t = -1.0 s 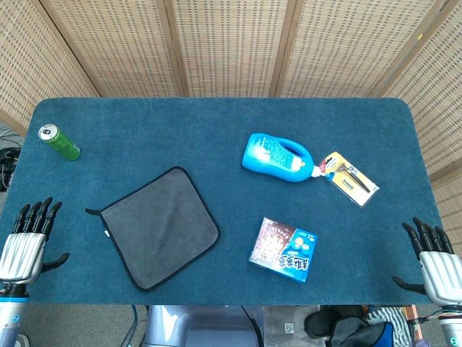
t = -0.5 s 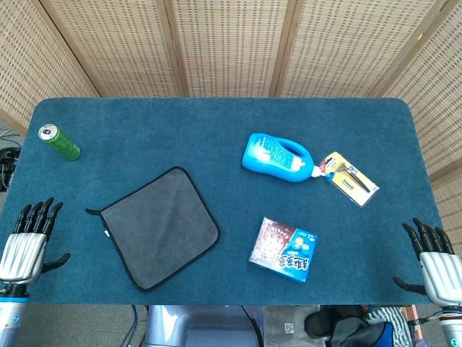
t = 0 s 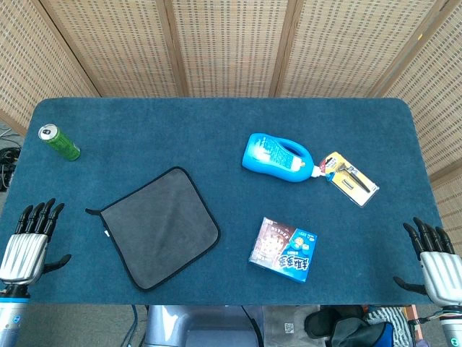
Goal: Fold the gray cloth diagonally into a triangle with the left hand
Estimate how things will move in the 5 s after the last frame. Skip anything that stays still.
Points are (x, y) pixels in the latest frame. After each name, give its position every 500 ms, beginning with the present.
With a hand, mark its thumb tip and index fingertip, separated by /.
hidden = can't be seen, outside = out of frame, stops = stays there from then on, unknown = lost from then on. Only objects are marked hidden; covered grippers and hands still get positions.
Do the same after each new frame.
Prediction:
left robot hand: (71, 256)/(64, 204) (76, 257)/(71, 206) (94, 266)/(98, 233) (110, 276)/(118, 252) (125, 284)/(135, 261) (135, 292)/(145, 271) (139, 295)/(149, 276) (143, 290)/(151, 275) (143, 286)/(147, 279) (143, 281)/(146, 276) (145, 264)/(147, 260)
right robot hand: (394, 278)/(404, 223) (392, 278)/(402, 225) (393, 277)/(404, 224) (395, 277)/(406, 222) (396, 276)/(408, 222) (397, 275)/(411, 221) (398, 275)/(412, 221) stops

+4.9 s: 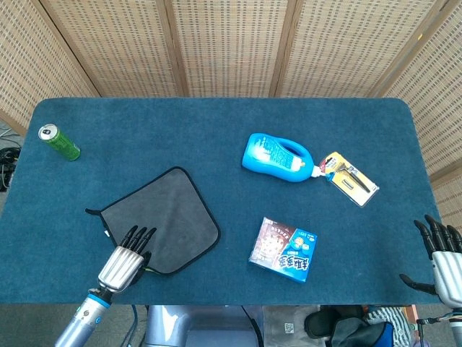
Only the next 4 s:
gray cloth with green underside: (160, 224) (160, 219) (162, 214) (163, 210) (163, 207) (163, 206) stops
left robot hand: (143, 270)/(145, 265) (151, 242)/(154, 236) (161, 213)/(164, 207) (167, 195)/(169, 189) (170, 188)/(172, 182) (171, 184)/(173, 178) (172, 177)/(174, 171) (172, 177)/(180, 156) (168, 176)/(177, 146)

